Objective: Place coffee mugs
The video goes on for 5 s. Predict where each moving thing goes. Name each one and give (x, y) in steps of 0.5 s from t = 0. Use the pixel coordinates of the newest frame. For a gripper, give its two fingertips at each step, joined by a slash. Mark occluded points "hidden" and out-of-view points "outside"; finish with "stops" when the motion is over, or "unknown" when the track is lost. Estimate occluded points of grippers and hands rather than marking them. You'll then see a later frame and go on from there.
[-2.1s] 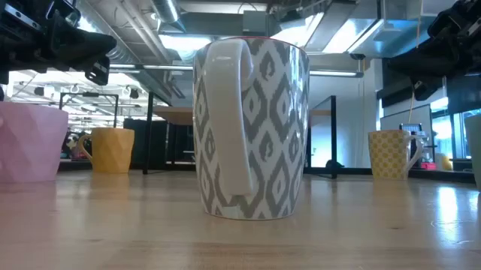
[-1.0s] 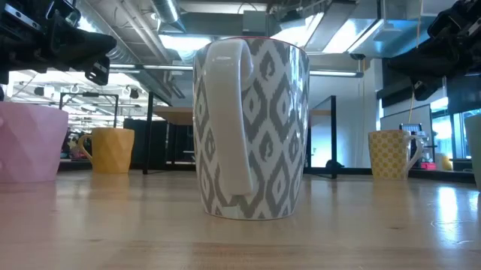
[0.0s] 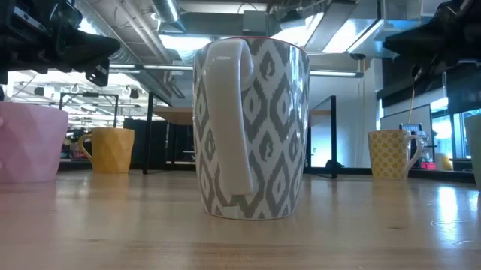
robot's left gripper: (118, 45)/(117, 44) outside (126, 11)/(126, 10) (128, 13)/(128, 12) (131, 22)/(130, 21) stops
robot's right gripper: (384, 42)/(383, 45) (379, 41)/(379, 44) (357, 16)/(357, 19) (315, 33)/(315, 36) (299, 97)/(302, 114) (269, 129)/(272, 140) (235, 137)/(240, 145) (225, 139)/(232, 144) (216, 143)/(219, 144) (216, 123)/(217, 123) (235, 56)/(235, 56)

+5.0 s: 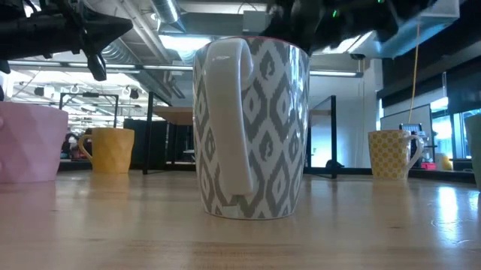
robot's left gripper: (132, 24)/(131, 23) (134, 35)/(134, 34) (134, 39)/(134, 38) stops
robot's right gripper: (235, 56)/(235, 56) (266, 33)/(266, 33) (278, 55)/(278, 55) (284, 81)/(284, 81) (288, 88)/(288, 88) (287, 93)/(287, 93) (289, 96)/(288, 96) (293, 96)/(293, 96) (294, 95)/(294, 96) (306, 88)/(306, 89) (323, 62)/(322, 65)

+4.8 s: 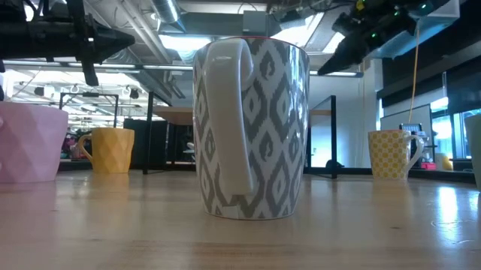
gray and white diamond-patterned mug: (251, 126) (251, 126) (251, 126) (251, 126) (251, 126) (251, 126) (250, 127) (248, 128) (247, 129) (243, 132) (240, 136)
robot's left gripper: (134, 39)/(134, 38) (134, 37)/(134, 37) (132, 26)/(132, 25) (130, 22)/(130, 21) (132, 27)/(132, 26) (133, 30)/(132, 29) (133, 32)/(133, 31) (133, 34)/(133, 33) stops
robot's right gripper: (318, 72)/(317, 74) (327, 51)/(325, 57) (320, 22)/(318, 34) outside/(320, 2) outside outside (288, 15)/(293, 57) (224, 82)/(245, 104) (201, 74)/(225, 93) (187, 115)/(213, 125) (170, 109)/(195, 118)

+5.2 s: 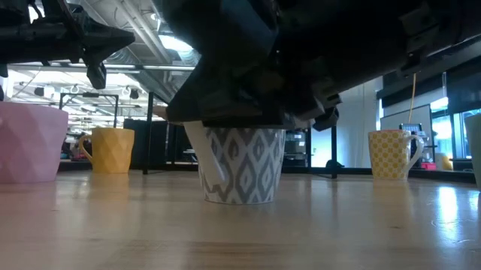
gray and white diamond-patterned mug: (239, 137) (239, 127) (238, 107) (260, 49) (274, 24) (303, 38) (301, 59) (300, 77) (301, 85) stops
robot's left gripper: (134, 37)/(133, 36) (134, 41)/(134, 40) (133, 41)/(133, 40) (133, 42)/(133, 41) (134, 43)/(134, 42) (136, 47)/(136, 46) stops
robot's right gripper: (174, 114)/(189, 119) (179, 105)/(181, 106) (178, 55)/(178, 55) (219, 3)/(220, 3) outside (298, 15)/(298, 15) (298, 41)/(298, 41) (295, 65)/(295, 65) (297, 73)/(297, 73) (297, 77)/(297, 77) (298, 79)/(298, 79)

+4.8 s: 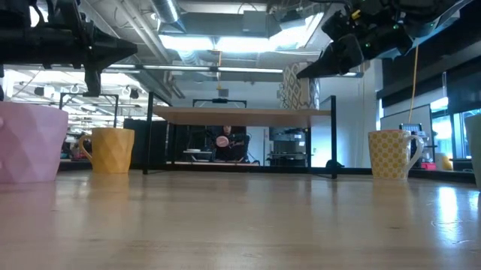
robot's left gripper: (137, 48)/(137, 47) (137, 48)/(137, 48) (137, 48)/(137, 48) (137, 49)/(137, 48) (137, 49)/(137, 48) (137, 49)/(137, 48) (136, 43)/(136, 42) (137, 40)/(136, 30) (152, 23)/(151, 14) (126, 40)/(126, 32) (89, 72)/(90, 65)
robot's right gripper: (298, 78)/(298, 78) (299, 81)/(299, 81) (301, 86)/(300, 87) (306, 88)/(305, 90) (316, 85)/(315, 86) (326, 80)/(325, 81) (343, 54)/(342, 59) (346, 43)/(343, 49) (347, 33)/(344, 39) (346, 41)/(343, 47) (343, 50)/(340, 56)

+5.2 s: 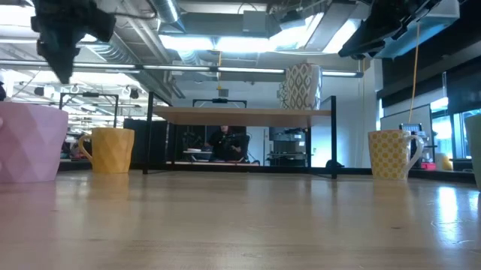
pink faceted mug: (26, 143) (26, 143) (31, 143) (65, 141) (141, 130) (183, 138) (194, 140) (205, 142) (216, 144) (223, 141) (221, 142)
robot's left gripper: (66, 84)/(68, 78) (50, 105)/(46, 100) (58, 133)/(51, 131) (79, 134)/(78, 134) (144, 125)/(144, 124) (183, 131)/(183, 130) (200, 135)/(201, 134) (209, 135)/(209, 135) (209, 136)/(210, 135) (216, 133)/(216, 132) (218, 132)/(219, 131)
robot's right gripper: (343, 50)/(340, 56) (342, 50)/(339, 56) (341, 51)/(339, 57) (339, 62)/(337, 68) (318, 72)/(314, 80) (303, 94)/(295, 108) (263, 121)/(257, 129) (234, 129)/(231, 135) (230, 124)/(234, 126) (228, 135)/(229, 138) (221, 132)/(221, 132)

